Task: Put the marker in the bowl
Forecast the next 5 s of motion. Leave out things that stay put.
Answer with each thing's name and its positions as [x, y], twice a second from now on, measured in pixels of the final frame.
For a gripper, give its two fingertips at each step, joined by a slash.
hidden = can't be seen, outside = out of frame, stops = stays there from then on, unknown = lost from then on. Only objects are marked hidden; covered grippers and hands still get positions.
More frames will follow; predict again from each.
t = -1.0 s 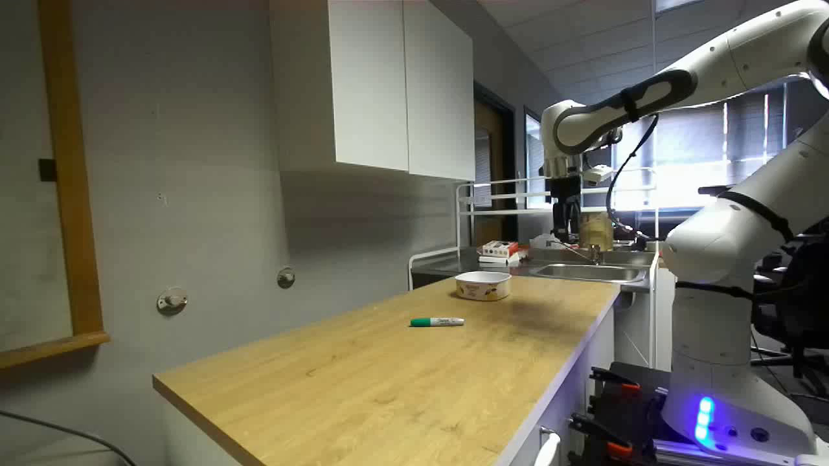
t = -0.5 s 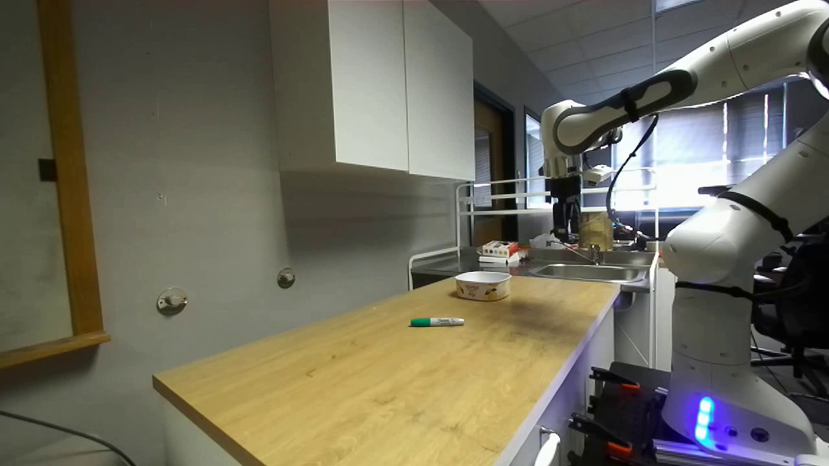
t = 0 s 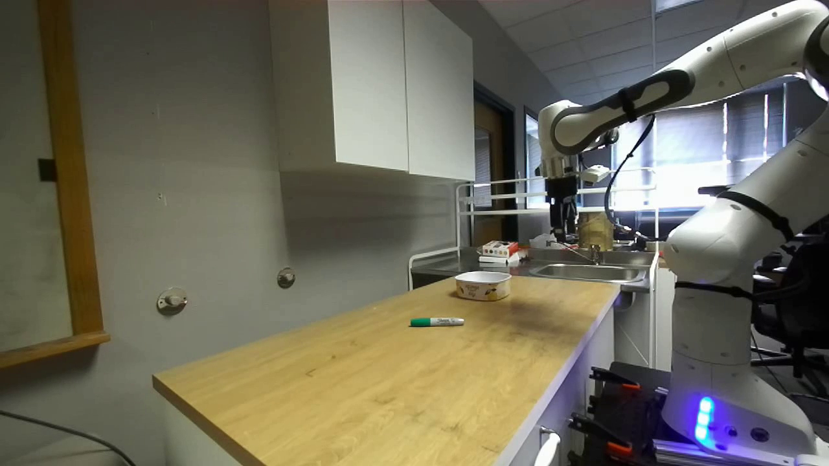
green-capped marker: [437, 322] [437, 322] [437, 322] [437, 322] [437, 322] [437, 322] [437, 319] [440, 297] [446, 265] [476, 236] [475, 247]
gripper: [572, 233]/[562, 241] [529, 235]/[525, 246] [472, 245]/[474, 256] [439, 274]/[447, 282] [438, 305]/[446, 310] [438, 320]/[445, 323] [441, 322]/[445, 323] [443, 307]/[444, 308] [448, 268]/[449, 270] [481, 237]/[481, 238] [482, 250]/[481, 251]

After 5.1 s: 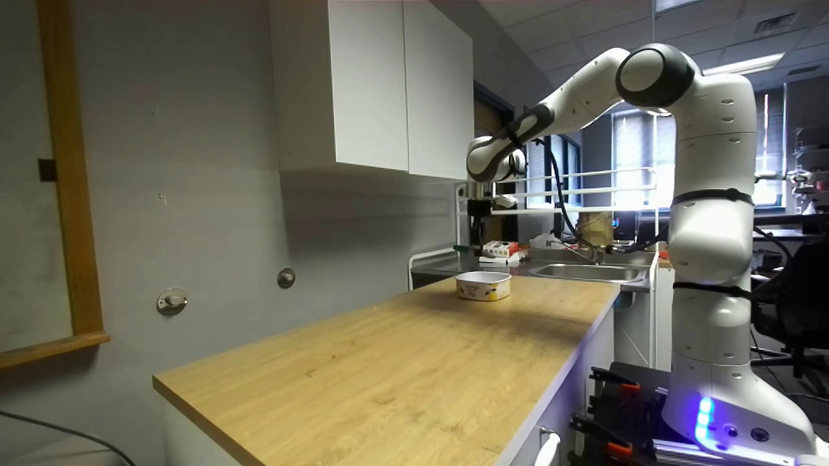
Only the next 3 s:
green-capped marker: [474, 249] [473, 276] [478, 276] [476, 256] [477, 255] hidden hidden
gripper: [480, 253]/[479, 255] [477, 280]/[475, 281] [484, 279]/[483, 280] [480, 258]/[479, 259] [482, 255]/[481, 256] [484, 273]/[483, 274] [486, 274]/[482, 279]

